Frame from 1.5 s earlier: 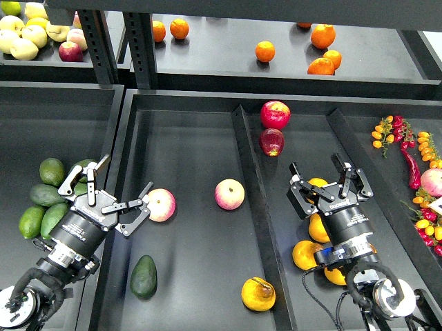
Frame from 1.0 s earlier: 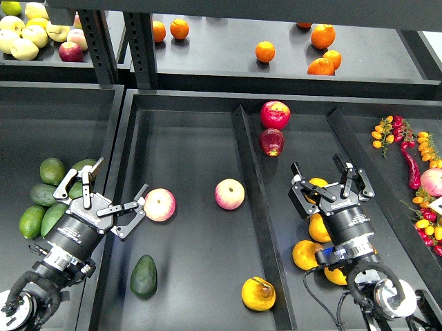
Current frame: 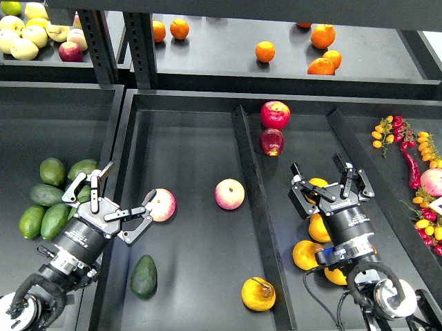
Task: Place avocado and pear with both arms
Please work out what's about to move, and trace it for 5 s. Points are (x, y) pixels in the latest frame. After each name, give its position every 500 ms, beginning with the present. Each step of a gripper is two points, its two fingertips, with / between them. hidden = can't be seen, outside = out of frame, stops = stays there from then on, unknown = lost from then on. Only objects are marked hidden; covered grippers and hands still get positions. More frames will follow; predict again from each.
robot's left gripper: (119, 167)/(156, 193) (121, 163)/(159, 188) (153, 129)/(182, 170) (170, 136)/(174, 183) (179, 206)/(152, 234) (149, 229)/(112, 233) (176, 238)/(142, 231) (175, 250)/(141, 239) (163, 260)/(130, 249) (159, 268)/(126, 257) (153, 269)/(122, 260)
robot's right gripper: (330, 164)/(293, 171) (330, 164)/(293, 171) (334, 164)/(297, 171) (333, 155)/(297, 161) (329, 145)/(294, 150) (329, 147)/(294, 152) stops

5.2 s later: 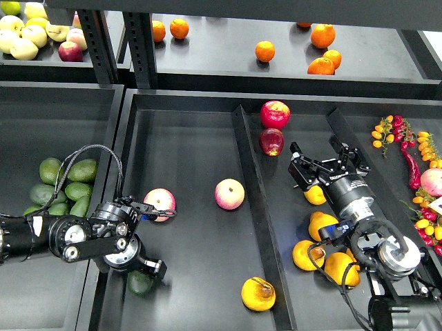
dark green avocado: (141, 277) (148, 267) (154, 257) (126, 211) (62, 185) (46, 206) (55, 214) (62, 219) (65, 242) (65, 266) (66, 274)
robot's left gripper: (151, 268)/(124, 261) (150, 268)/(131, 263) (153, 263)/(143, 261) (141, 195)/(129, 196) (50, 171)/(38, 175) (48, 201)/(33, 206) (57, 203)/(40, 209) (67, 203)/(42, 213) (75, 196)/(41, 209) (91, 129)/(72, 160) (100, 141)/(110, 179)
robot's right gripper: (327, 148)/(292, 153) (326, 149)/(291, 155) (325, 152)/(291, 157) (325, 151)/(291, 156) (321, 151)/(287, 157) (320, 152)/(285, 158) (320, 152)/(285, 159) (319, 152)/(285, 159) (318, 153)/(283, 160) (316, 154)/(282, 161) (303, 163)/(269, 172)

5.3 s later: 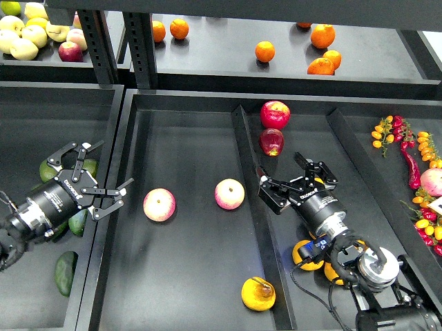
robot's left gripper: (105, 146)/(130, 181) (86, 137)/(125, 165) (71, 165)/(112, 187) (87, 170)/(126, 194) (92, 172)/(131, 196) stops
robot's right gripper: (294, 165)/(261, 175) (288, 176)/(261, 202) (281, 205)/(266, 246) (285, 254)/(281, 296) (286, 268)/(285, 307) (278, 274)/(276, 308) (276, 281)/(275, 308) (271, 285)/(270, 302) (271, 285)/(270, 300) (269, 276)/(268, 285) (273, 271)/(270, 295)

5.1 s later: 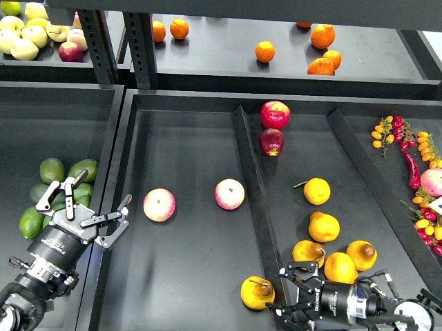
yellow pear: (258, 293) (258, 293) (258, 293) (256, 293) (256, 293) (256, 292) (256, 291) (256, 290) (284, 284) (321, 282) (327, 291)
robot's right gripper: (275, 271)/(271, 298) (281, 276)/(277, 303) (275, 282)/(272, 304) (270, 287)/(267, 302) (273, 279)/(268, 310) (266, 280)/(261, 306) (265, 288)/(263, 300) (262, 273)/(260, 282) (306, 237)/(303, 246) (336, 286)/(333, 298) (339, 294)/(336, 307)

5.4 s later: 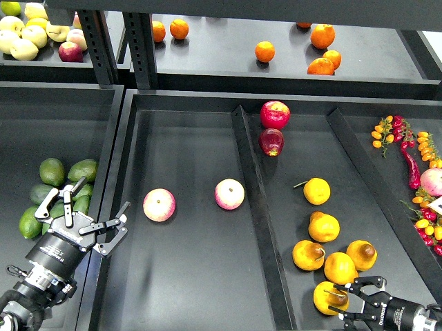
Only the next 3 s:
robot's left gripper: (91, 181)/(130, 205) (91, 181)/(130, 205) (91, 182)/(129, 205) (92, 182)/(130, 205) (96, 183)/(134, 207) (100, 184)/(137, 209) (100, 184)/(137, 209)
robot's right gripper: (344, 289)/(338, 310) (353, 266)/(344, 296) (337, 176)/(319, 205) (274, 166)/(247, 191) (272, 196)/(245, 221) (273, 165)/(241, 188) (272, 165)/(239, 188)

